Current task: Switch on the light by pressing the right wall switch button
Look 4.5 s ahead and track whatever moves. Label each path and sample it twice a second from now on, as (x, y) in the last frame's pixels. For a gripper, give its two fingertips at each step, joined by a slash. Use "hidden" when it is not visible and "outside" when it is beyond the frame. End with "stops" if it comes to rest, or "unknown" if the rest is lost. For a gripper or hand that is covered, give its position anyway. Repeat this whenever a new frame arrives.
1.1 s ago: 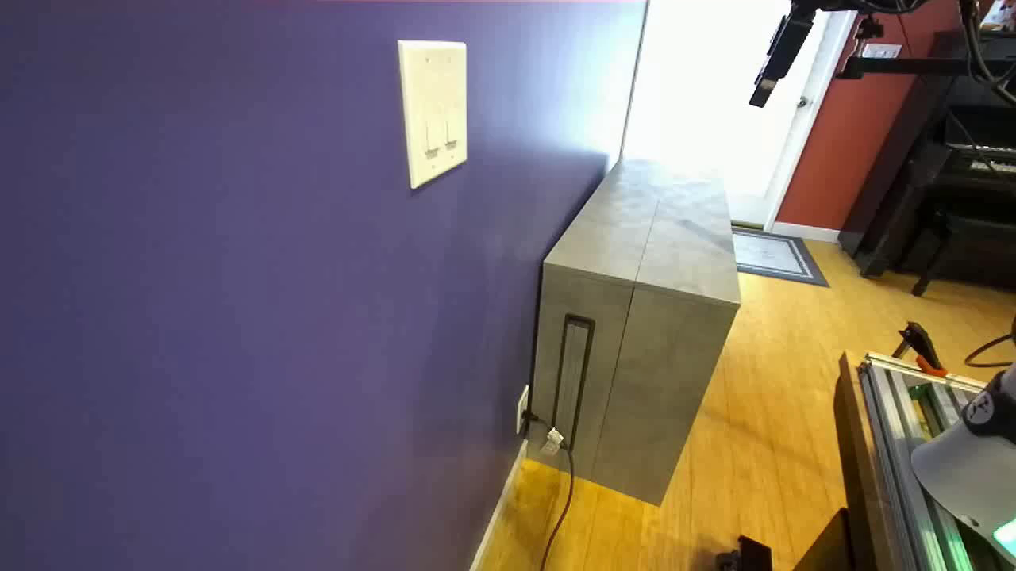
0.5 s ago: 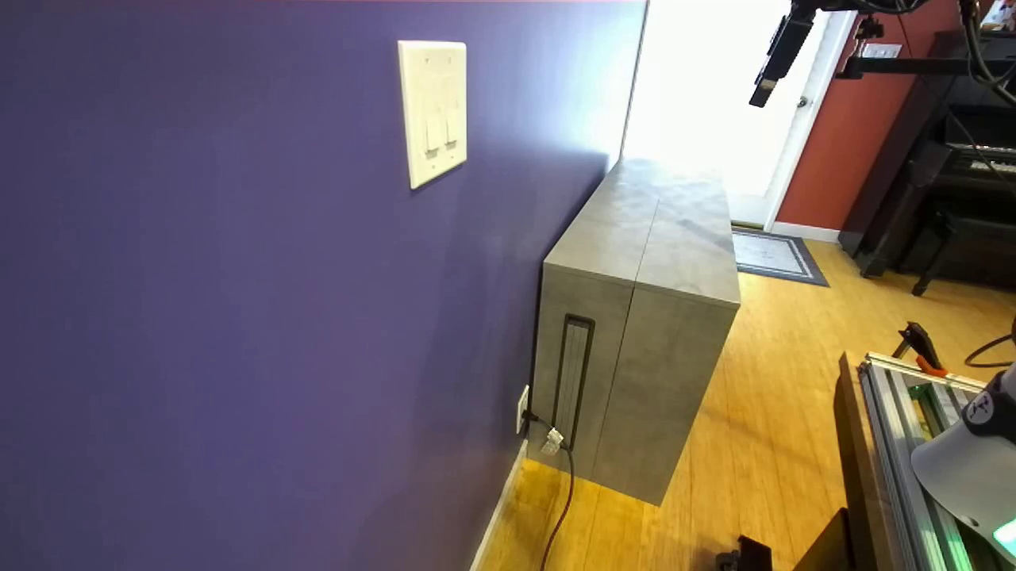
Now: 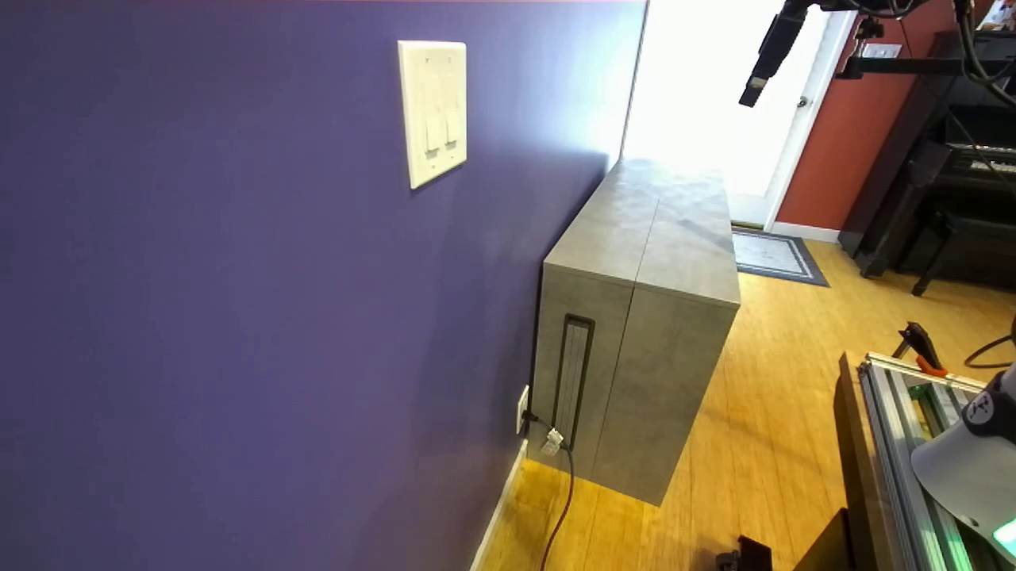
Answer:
gripper: (751, 87)/(744, 104) (692, 94)/(684, 101) (622, 106)/(615, 106) (576, 115)/(573, 112) (527, 104)/(526, 104) (483, 114)/(483, 114) (457, 123)/(457, 123) (486, 141)/(486, 141) (659, 108)/(651, 112) (803, 27)/(805, 25)

